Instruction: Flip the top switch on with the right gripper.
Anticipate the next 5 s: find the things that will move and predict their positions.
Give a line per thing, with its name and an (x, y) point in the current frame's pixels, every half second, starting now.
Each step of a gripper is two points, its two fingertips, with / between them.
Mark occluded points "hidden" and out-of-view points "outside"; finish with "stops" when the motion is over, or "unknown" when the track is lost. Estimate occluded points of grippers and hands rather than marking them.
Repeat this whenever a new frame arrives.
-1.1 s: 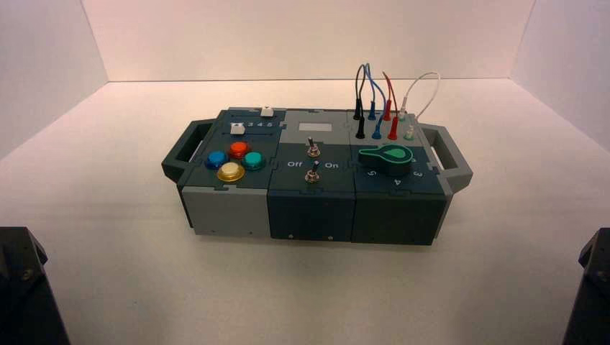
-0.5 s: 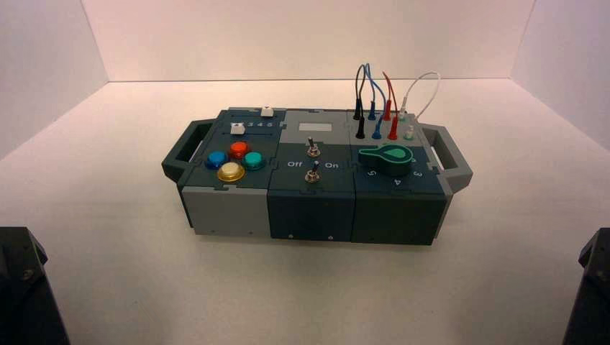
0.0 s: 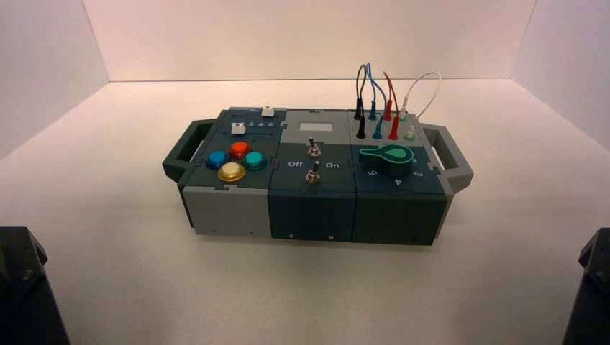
robot's left gripper: outside outside (133, 45)/(133, 45) (200, 107)/(201, 107) (209, 114)/(209, 114) (197, 120)/(197, 120) (196, 130)/(196, 130) (199, 134)/(199, 134) (200, 136)/(200, 136) stops
robot's right gripper: outside outside outside outside (377, 12)/(378, 12) (371, 23)/(371, 23) (357, 36)/(358, 37) (328, 82)/(329, 83) (318, 88)/(318, 88) (299, 108)/(299, 108) (298, 128)/(299, 128)

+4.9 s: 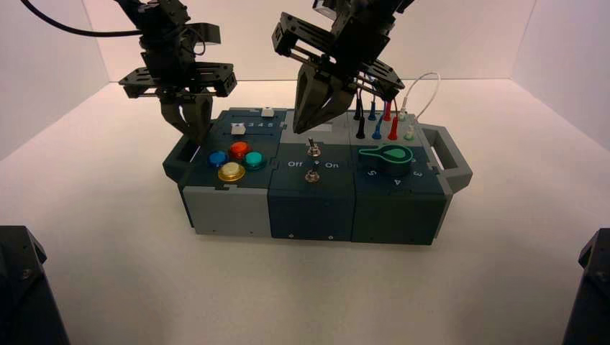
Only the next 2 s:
robot's right gripper: (297, 126)/(298, 126) (297, 132)/(298, 132) (294, 137)/(295, 138) (295, 142)/(296, 142) (303, 142)/(303, 142)

